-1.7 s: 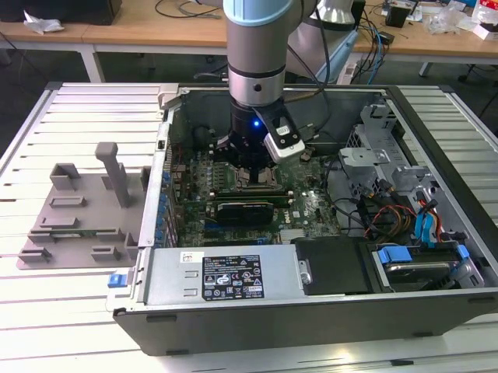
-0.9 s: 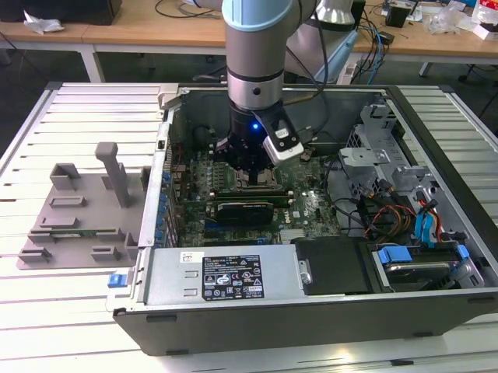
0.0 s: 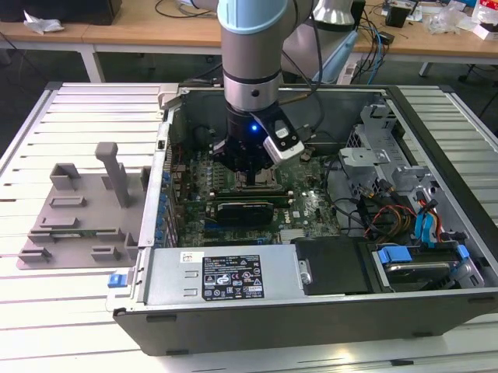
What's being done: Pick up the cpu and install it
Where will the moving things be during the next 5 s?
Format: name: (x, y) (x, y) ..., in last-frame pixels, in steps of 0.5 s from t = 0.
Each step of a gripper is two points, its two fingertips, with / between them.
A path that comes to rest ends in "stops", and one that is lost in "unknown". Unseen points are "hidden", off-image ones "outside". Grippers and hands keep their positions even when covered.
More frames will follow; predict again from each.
gripper: (251, 183)/(251, 183) (250, 186)/(249, 186) (245, 187)/(245, 187) (245, 188)/(245, 188) (242, 190)/(242, 190) (240, 189)/(240, 189) (239, 188)/(239, 188) (239, 189)/(239, 189) stops

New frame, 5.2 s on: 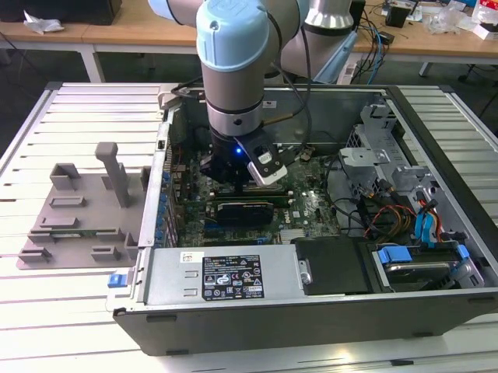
gripper: (240, 190)/(240, 190) (239, 187)/(239, 187) (239, 188)/(238, 188) (239, 190)/(238, 190) (238, 190)/(238, 190) (237, 189)/(237, 189) (237, 188)/(236, 188) (234, 188)/(233, 188) (232, 188)/(232, 188) (232, 188)/(232, 188) (233, 181)/(233, 181)

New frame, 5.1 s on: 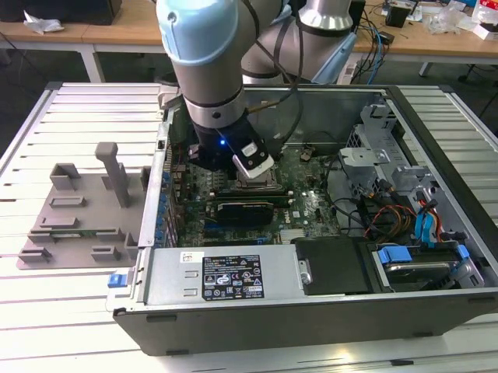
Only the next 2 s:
gripper: (234, 178)/(233, 178) (238, 175)/(237, 175) (256, 174)/(256, 174) stops

